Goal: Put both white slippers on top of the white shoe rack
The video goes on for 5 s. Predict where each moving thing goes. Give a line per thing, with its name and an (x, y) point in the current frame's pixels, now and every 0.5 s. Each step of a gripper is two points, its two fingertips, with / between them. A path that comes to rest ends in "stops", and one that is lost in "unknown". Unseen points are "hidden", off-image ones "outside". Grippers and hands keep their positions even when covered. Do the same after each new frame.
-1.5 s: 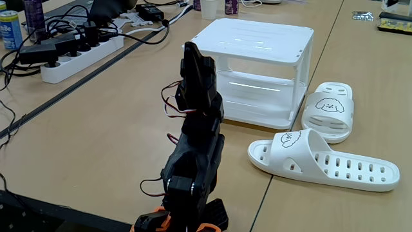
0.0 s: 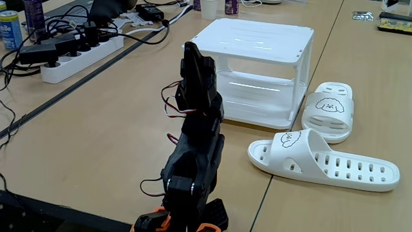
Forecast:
white slipper with dog drawing: (329, 112) (329, 112) (329, 112) (329, 112) (329, 112) (329, 112) (329, 112) (329, 112) (332, 111) (345, 109) (386, 89)
gripper: (190, 43)/(190, 42) outside outside (357, 57)/(352, 68) (321, 98)/(313, 111) (317, 110)/(309, 123) (324, 99)/(317, 112) (335, 111)/(327, 123) (333, 109)/(326, 121) (338, 103)/(337, 104) (400, 82)/(400, 84)

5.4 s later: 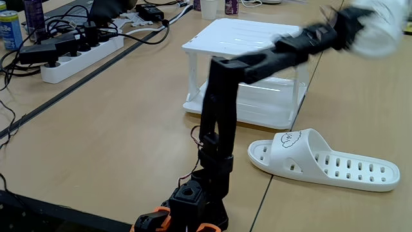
white slipper with dog drawing: (380, 23) (270, 2) (232, 8) (229, 20) (236, 21) (241, 24) (243, 29) (244, 27) (235, 19) (224, 18) (214, 25)
gripper: (372, 10)/(372, 11) outside outside (241, 11)/(241, 12) (251, 9)/(251, 10) (254, 7)/(250, 19) (261, 20)/(257, 32) (261, 11)/(257, 23) outside/(249, 11) (227, 3)/(224, 16) (214, 12)/(211, 25)

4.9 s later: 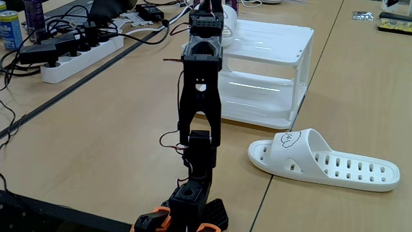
white slipper with dog drawing: (214, 24) (213, 28) (212, 28) (212, 28) (214, 25) (216, 24) (218, 23) (222, 20) (227, 18) (226, 23) (222, 29)
gripper: (214, 6)/(211, 18) (213, 20)/(210, 32) (213, 20)/(210, 32) (214, 12)/(211, 24) (215, 16)/(214, 17) (218, 16)/(218, 17) (218, 13)/(218, 15) outside (229, 0)/(228, 2) (229, 13)/(226, 24) (215, 9)/(212, 23)

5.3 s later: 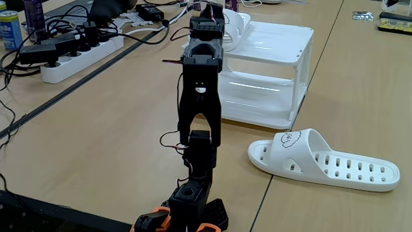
white slipper with dog drawing: (321, 162) (321, 162) (321, 162) (321, 162) (321, 162) (324, 163) (344, 169) (348, 170) stops
gripper: (215, 15)/(211, 29) (215, 14)/(211, 28) outside/(235, 14) (297, 80)/(289, 94) (284, 104)/(276, 118) (291, 122)/(283, 135) (326, 141)/(316, 154) (325, 145)/(314, 158) (323, 142)/(314, 155) (321, 150)/(312, 162) (331, 148)/(322, 160)

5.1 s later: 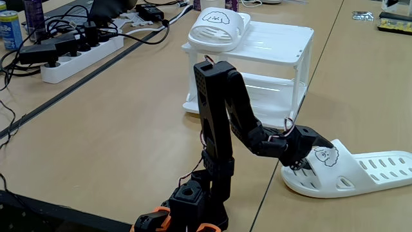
white slipper with dog drawing: (350, 170) (357, 162) (367, 103) (343, 44) (307, 22) (283, 13) (272, 15) (269, 25) (267, 34) stops
gripper: (333, 149)/(324, 161) (338, 153)/(336, 156) (355, 85)/(354, 87) (329, 25)/(328, 27) outside outside (269, 0)/(268, 3) (268, 17)/(264, 31) (266, 23)/(262, 37) (261, 18)/(257, 32) (222, 39)/(221, 39)

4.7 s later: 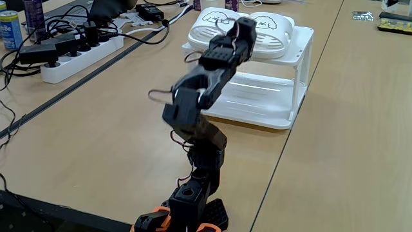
gripper: (255, 24)/(254, 28) (199, 45)/(199, 46) (195, 47)/(195, 48) (195, 44)/(194, 45) (201, 41)/(200, 41) (262, 36)/(262, 37) (264, 54)/(264, 55) (258, 58)/(257, 59) (258, 58)/(258, 59) (253, 57)/(253, 57) (242, 27)/(242, 27)

